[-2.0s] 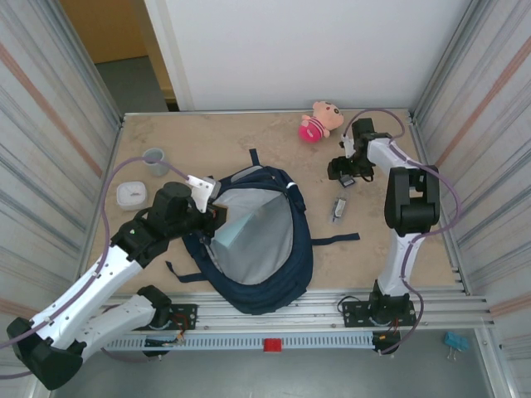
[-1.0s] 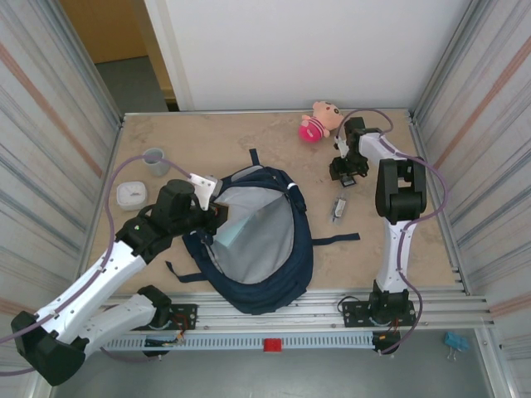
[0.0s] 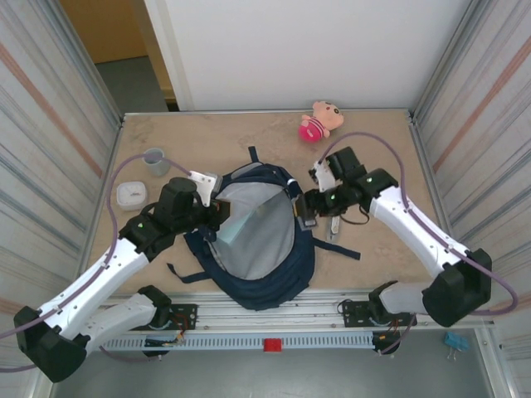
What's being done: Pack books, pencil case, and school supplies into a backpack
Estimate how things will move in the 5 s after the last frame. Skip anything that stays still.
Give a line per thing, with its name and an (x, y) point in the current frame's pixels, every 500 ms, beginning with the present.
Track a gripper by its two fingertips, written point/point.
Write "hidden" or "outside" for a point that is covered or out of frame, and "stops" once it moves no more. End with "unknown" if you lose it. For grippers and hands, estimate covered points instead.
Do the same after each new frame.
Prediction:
navy blue backpack: (253, 235) (254, 231) (256, 227) (259, 217) (258, 212) (258, 208) (260, 207) (270, 200) stops
small black calculator: (307, 219) (280, 233) (251, 236) hidden hidden hidden hidden hidden hidden hidden hidden
small clear stationery pack: (334, 227) (334, 227) (334, 227) (334, 227) hidden hidden (334, 227) (339, 224) (340, 223) stops
robot's left gripper: (227, 202)/(229, 203) (228, 200)/(230, 200) (235, 204)/(237, 204) (262, 207)/(266, 209) (225, 201)/(243, 208) (206, 220)/(222, 218) (208, 214)/(224, 211) (224, 212)/(237, 215) (236, 212)/(242, 214) (238, 218)/(240, 219) (236, 216)/(236, 216)
robot's right gripper: (297, 211)/(311, 211) (270, 217)/(285, 223) (276, 203)/(293, 212) (299, 194)/(315, 198) (284, 206)/(301, 204) (280, 237)/(297, 244) (285, 226)/(288, 229) (300, 212)/(301, 213) (306, 212)/(307, 213) (306, 211)/(307, 212) (309, 204)/(317, 212)

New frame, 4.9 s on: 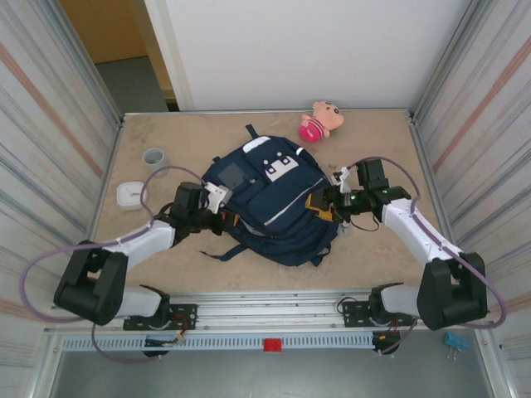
small clear stationery pack: (343, 221) hidden hidden hidden hidden hidden hidden hidden hidden hidden (351, 201)
robot's left gripper: (237, 216)/(237, 216) (238, 218)/(238, 218) (239, 219)/(239, 219) (245, 227)/(245, 227) (260, 233)/(260, 233) (260, 230)/(260, 230) (276, 236)/(280, 239) (257, 218)/(263, 240) (249, 213)/(252, 229) (255, 227)/(256, 229) (256, 230)/(256, 231)
robot's right gripper: (307, 204)/(315, 212) (303, 219)/(312, 228) (305, 223)/(316, 234) (295, 220)/(296, 221) (289, 210)/(290, 211) (294, 198)/(295, 199) (287, 198)/(288, 199) (302, 208)/(303, 209) (306, 203)/(307, 204) (317, 194)/(326, 199) (295, 237)/(306, 236)

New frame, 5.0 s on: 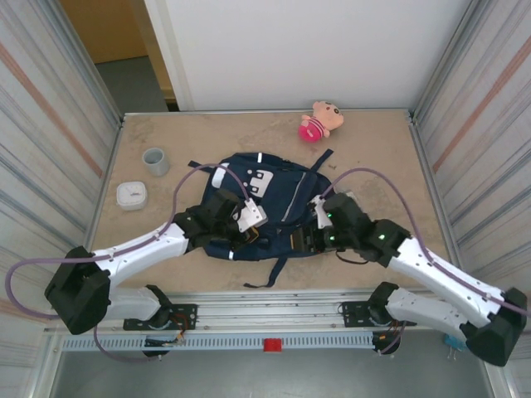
navy blue backpack: (268, 206) (269, 206) (267, 206) (264, 209) (260, 211) (257, 214) (249, 210) stops
robot's left gripper: (256, 229)/(256, 230) (258, 228)/(259, 229) (257, 224)/(258, 225) (249, 223)/(251, 227) (204, 229)/(221, 231) (200, 215)/(216, 210) (204, 221)/(216, 214) (220, 234)/(227, 227) (212, 224)/(212, 224) (217, 233)/(224, 225) (224, 235)/(231, 226)
robot's right gripper: (293, 240)/(303, 239) (276, 232)/(289, 230) (298, 218)/(300, 218) (310, 222)/(311, 222) (292, 247)/(293, 247) (266, 263)/(267, 262) (245, 252)/(246, 251) (243, 251)/(244, 251) (250, 247)/(251, 246) (259, 249)/(259, 248) (253, 252)/(254, 252)

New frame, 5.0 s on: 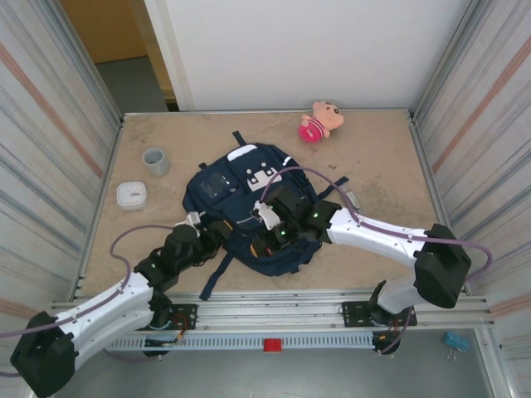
navy blue backpack: (252, 208) (251, 208) (251, 209) (245, 208) (234, 208) (233, 208) (232, 208) (233, 211) (235, 213) (238, 215) (239, 213)
robot's left gripper: (224, 235)/(231, 226) (220, 231)/(225, 222) (225, 230)/(229, 221) (223, 222)/(223, 222) (198, 226)/(202, 220) (211, 213)/(230, 225) (241, 219)/(249, 237) (245, 231)/(246, 233) (249, 235)/(250, 237) (251, 235)/(251, 237) (255, 232)/(255, 234)
robot's right gripper: (253, 252)/(254, 252) (252, 251)/(252, 251) (247, 252)/(248, 252) (251, 248)/(252, 248) (270, 238)/(271, 238) (269, 238)/(269, 238) (268, 238)/(269, 238) (264, 238)/(264, 238) (258, 242)/(262, 241) (252, 244)/(259, 242) (266, 235)/(268, 235)

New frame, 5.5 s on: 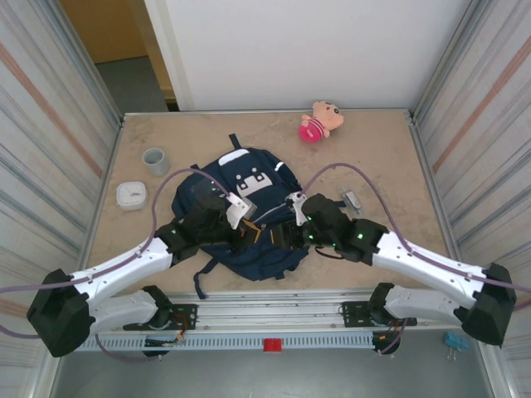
navy blue backpack: (241, 212) (243, 213) (244, 214) (240, 213) (237, 213) (236, 216) (235, 218) (234, 220) (233, 222) (231, 224) (229, 226)
robot's left gripper: (259, 229)/(260, 230) (261, 227)/(262, 227) (261, 226)/(262, 227) (253, 225)/(254, 225) (252, 224)/(253, 224) (254, 224)/(255, 224) (246, 225)/(247, 226) (248, 227)/(259, 247) (260, 234)/(260, 235) (249, 238)/(249, 239) (246, 221)/(257, 246)
robot's right gripper: (272, 233)/(282, 230) (267, 243)/(277, 235) (272, 231)/(272, 230) (291, 220)/(292, 220) (263, 238)/(271, 231) (260, 224)/(261, 223) (287, 219)/(288, 219) (275, 243)/(275, 242) (280, 239)/(281, 239) (291, 221)/(292, 221) (283, 223)/(284, 223)

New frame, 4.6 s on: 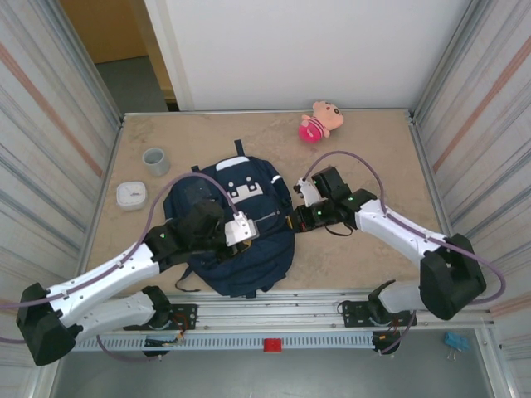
navy blue backpack: (230, 225) (228, 227) (228, 229) (231, 233) (230, 232) (225, 222) (221, 212) (221, 207) stops
robot's left gripper: (248, 238)/(249, 239) (246, 221)/(257, 246) (264, 231)/(265, 233) (253, 239)/(254, 242) (250, 243)/(250, 246) (240, 231)/(246, 255) (226, 218)/(245, 233) (241, 216)/(260, 229) (225, 206)/(240, 229) (203, 209)/(212, 235) (212, 213)/(217, 242)
robot's right gripper: (291, 222)/(291, 221) (283, 223)/(284, 223) (286, 223)/(287, 223) (286, 211)/(286, 210) (301, 194)/(302, 194) (297, 186)/(307, 186) (274, 222)/(284, 217) (292, 215)/(303, 213) (296, 213)/(307, 211) (287, 219)/(297, 216) (284, 219)/(293, 216)

